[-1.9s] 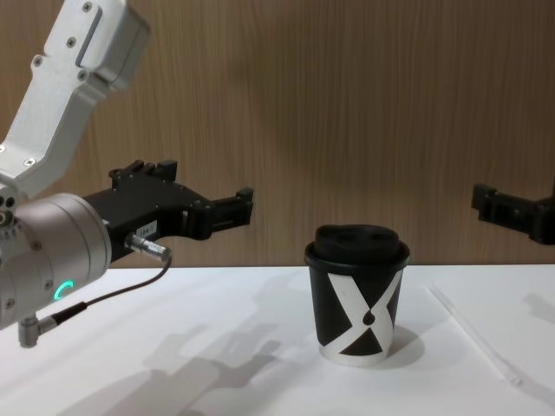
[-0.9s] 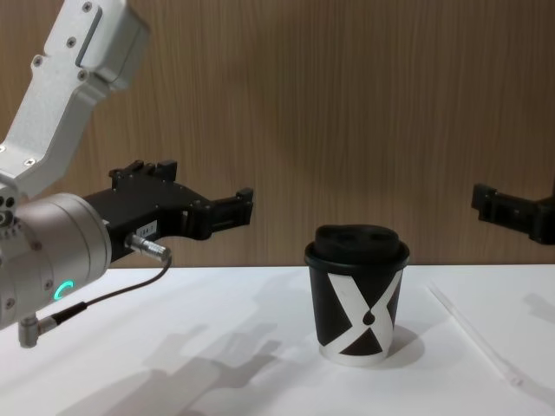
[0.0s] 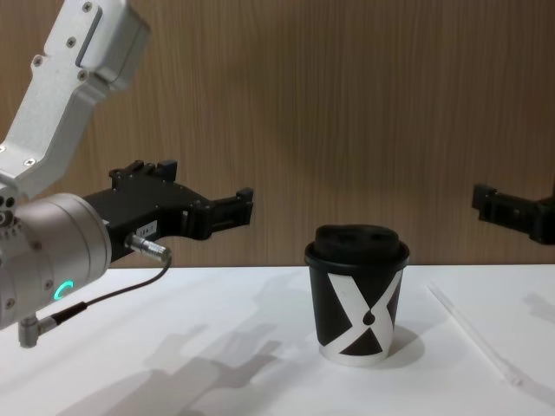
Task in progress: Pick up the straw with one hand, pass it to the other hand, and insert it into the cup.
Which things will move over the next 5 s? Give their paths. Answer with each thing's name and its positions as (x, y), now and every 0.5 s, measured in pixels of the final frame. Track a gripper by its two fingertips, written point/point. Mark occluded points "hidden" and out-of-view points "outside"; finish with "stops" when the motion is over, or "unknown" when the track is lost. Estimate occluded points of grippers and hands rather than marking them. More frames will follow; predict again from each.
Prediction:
right gripper: (479, 196)/(553, 177) (483, 218)/(553, 198) (468, 266)/(545, 243) (459, 303)/(536, 283) (454, 335)/(532, 318) (458, 355)/(535, 338) (462, 365)/(539, 349) (464, 374)/(540, 360) (465, 378)/(540, 362) (466, 376)/(539, 361) (468, 373)/(537, 359)

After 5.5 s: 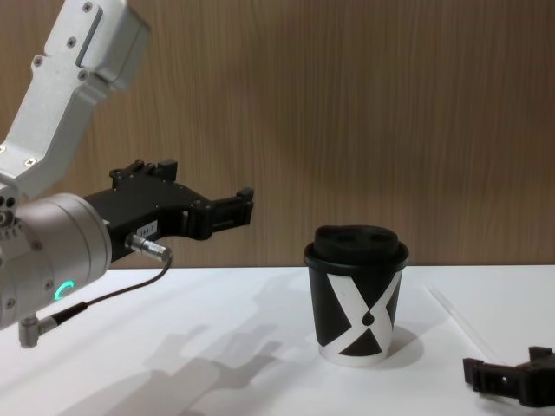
white straw: (473, 334) (466, 336) (459, 338) (457, 330) (468, 287) (490, 208) hidden hidden hidden hidden hidden
left gripper: (170, 168)/(246, 199) (170, 168)/(246, 199) (170, 168)/(246, 199) (170, 168)/(246, 199) (170, 168)/(246, 199) (170, 168)/(246, 199) (170, 168)/(246, 199) (170, 168)/(246, 199) (170, 168)/(246, 199) (172, 166)/(249, 196) (189, 151)/(265, 175)
right gripper: (469, 371)/(535, 358) (482, 371)/(527, 361) (495, 370)/(519, 365) (506, 364)/(517, 361) (522, 326)/(533, 323) (545, 258)/(549, 255) outside outside outside outside outside

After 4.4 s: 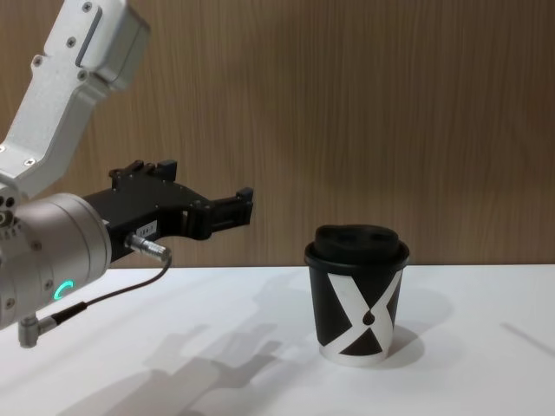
left gripper: (170, 168)/(246, 199) (182, 157)/(258, 184) (217, 127)/(292, 140) (273, 73)/(344, 67) (338, 35)/(404, 11) (391, 6)/(458, 0) outside outside outside (460, 0)/(530, 0) (468, 0)/(536, 0)

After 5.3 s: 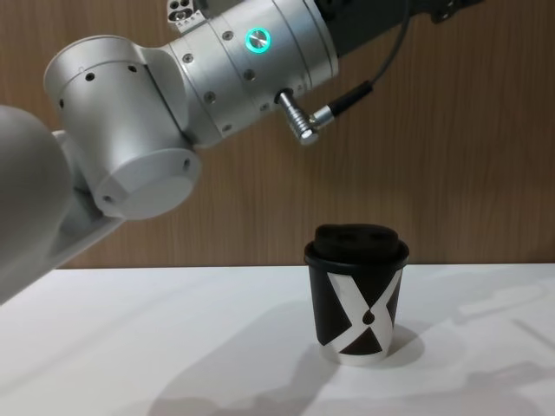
white straw: hidden hidden hidden hidden hidden hidden hidden hidden hidden (527, 7) (469, 14)
left gripper: (477, 0)/(545, 0) (485, 1)/(551, 0) (487, 6)/(551, 0) (501, 7)/(553, 0) (506, 3)/(553, 0) (510, 0)/(541, 0) (512, 0)/(519, 0) (512, 0)/(519, 0) (510, 0)/(517, 0) (497, 0)/(505, 0) (460, 4)/(471, 2)

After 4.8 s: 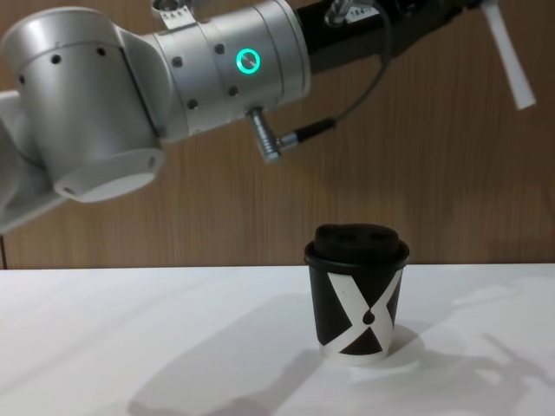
white straw: (492, 10) (434, 19) (391, 47) (369, 69) (352, 82) (353, 82) (365, 85) (378, 88) (386, 94) (392, 100) (399, 107)
left gripper: (480, 0)/(491, 0) (429, 10)/(441, 6) (386, 55)/(398, 55) (362, 84)/(374, 86) (345, 102)/(357, 104) (346, 102)/(358, 103) (359, 104)/(371, 106) (371, 107)/(383, 109) (379, 114)/(391, 115) (385, 121)/(397, 123) (391, 129)/(403, 131)

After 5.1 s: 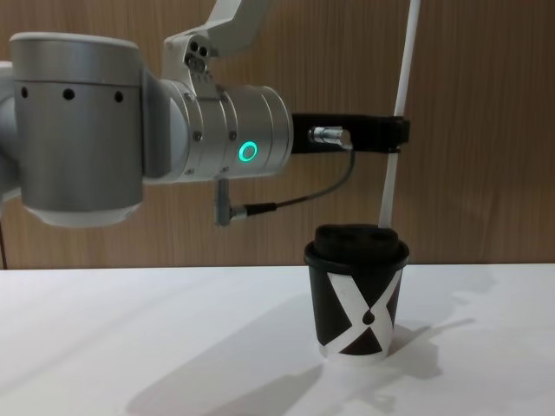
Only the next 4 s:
white straw: (400, 108) (402, 113) (401, 124) (398, 153) (391, 211) (389, 227) stops
left gripper: (392, 130)/(404, 132) (394, 136)/(406, 137) (393, 143)/(405, 145) (392, 152)/(407, 154) (382, 156)/(419, 160) (366, 156)/(436, 163) (342, 141)/(417, 146) (297, 116)/(375, 122) (247, 90)/(329, 96)

